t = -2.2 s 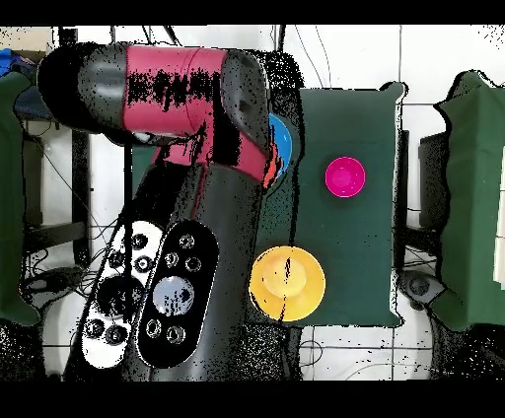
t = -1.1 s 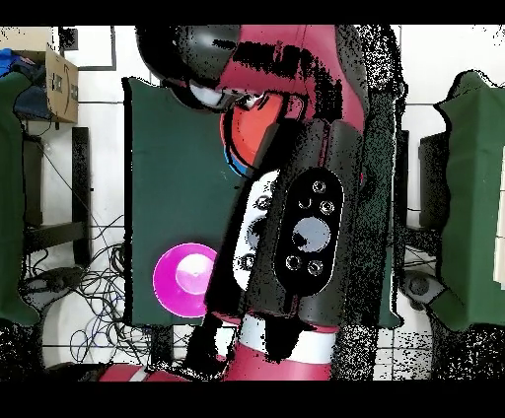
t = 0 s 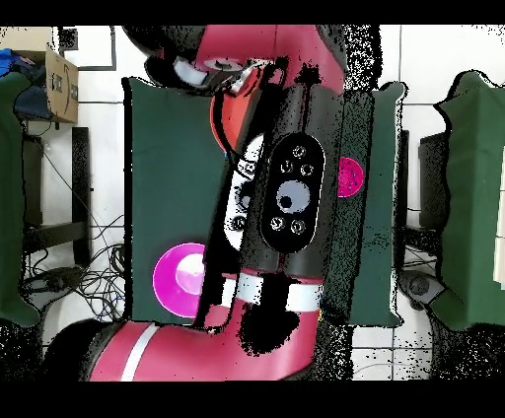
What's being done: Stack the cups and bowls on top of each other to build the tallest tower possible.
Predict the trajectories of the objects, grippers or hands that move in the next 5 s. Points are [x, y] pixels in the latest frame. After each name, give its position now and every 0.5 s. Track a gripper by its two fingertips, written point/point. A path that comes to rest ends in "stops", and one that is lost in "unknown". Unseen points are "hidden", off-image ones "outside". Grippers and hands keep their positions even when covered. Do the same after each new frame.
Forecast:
red-orange bowl: [256, 117] [256, 109] hidden [273, 108] [266, 110] [255, 117] [250, 131] [255, 141] [260, 146] stops
gripper: [233, 82]/[233, 82] [232, 76]/[232, 76] [240, 79]/[240, 79] [247, 81]/[247, 81] [247, 79]/[247, 79] [227, 85]/[227, 85] [213, 103]/[213, 103] [223, 112]/[223, 112] [231, 116]/[231, 116] stops

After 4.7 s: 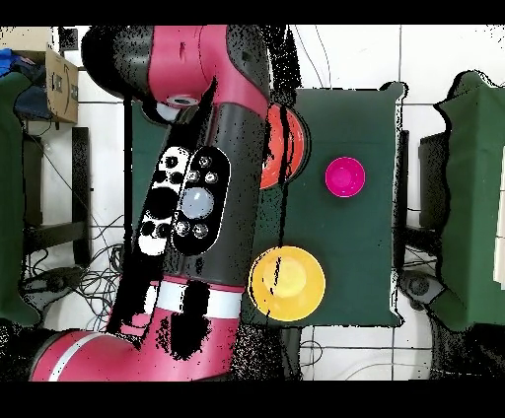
red-orange bowl: [261, 146] [262, 141] [262, 137] [263, 135] [263, 135] [263, 135] [264, 134] [266, 133] [268, 141] [269, 145] [270, 146]
gripper: [231, 116]/[231, 116] [232, 112]/[232, 112] [232, 106]/[232, 106] [232, 104]/[232, 104] [232, 104]/[232, 104] [233, 104]/[233, 104] [234, 103]/[234, 103] [237, 102]/[237, 102] [241, 111]/[241, 111] [244, 119]/[244, 119] [244, 116]/[244, 116]

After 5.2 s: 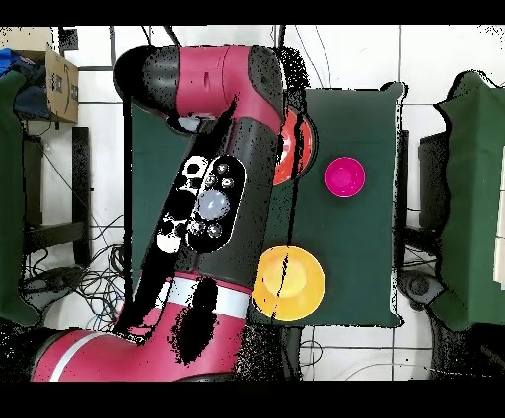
gripper: [244, 116]/[244, 116] [243, 114]/[243, 114] [241, 111]/[241, 111] [241, 111]/[241, 111] [234, 108]/[247, 115] [233, 107]/[248, 115] [233, 106]/[248, 114] [228, 100]/[244, 108] [226, 96]/[241, 105] [226, 93]/[242, 101] [227, 89]/[243, 97]

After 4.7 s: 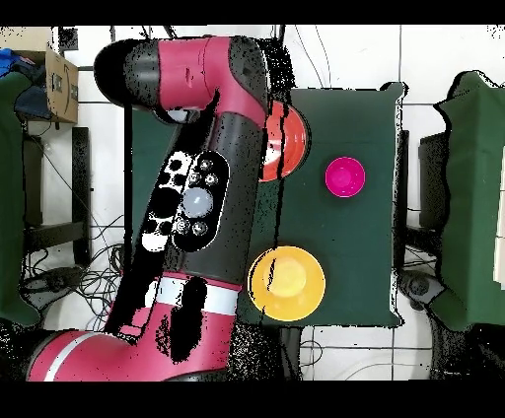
gripper: [226, 91]/[242, 100] [227, 89]/[243, 97] [226, 89]/[243, 98] [227, 91]/[243, 99] [228, 89]/[244, 97] [227, 90]/[243, 98] [220, 103]/[236, 111] [212, 108]/[228, 117] [208, 108]/[224, 117] [198, 112]/[215, 122] [167, 138]/[185, 147]

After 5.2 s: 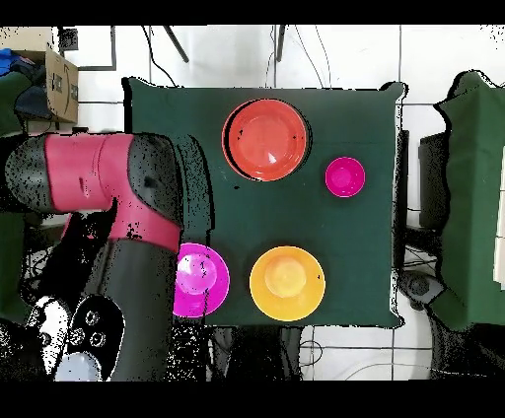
gripper: [158, 152]/[176, 161] [159, 179]/[177, 188] [170, 197]/[187, 205] [174, 204]/[190, 212] [177, 204]/[193, 211] [173, 210]/[188, 217] [179, 215]/[193, 222] [185, 218]/[199, 225] [187, 221]/[200, 228] [183, 221]/[196, 229] [182, 220]/[195, 228]

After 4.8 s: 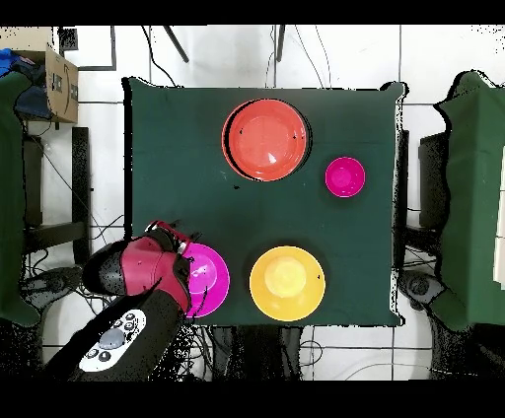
magenta bowl: [191, 280] [191, 280] [191, 280] [191, 280] [191, 279] [191, 276] [203, 268] [207, 268] [211, 275] [197, 279] [185, 266]
gripper: [182, 220]/[195, 228] [183, 220]/[195, 228] [183, 223]/[195, 231] [181, 230]/[193, 239] [179, 234]/[191, 243] [180, 233]/[191, 241] [183, 236]/[187, 239] [186, 237]/[188, 239] [189, 251]/[189, 251] [178, 249]/[178, 249] [167, 230]/[167, 230]

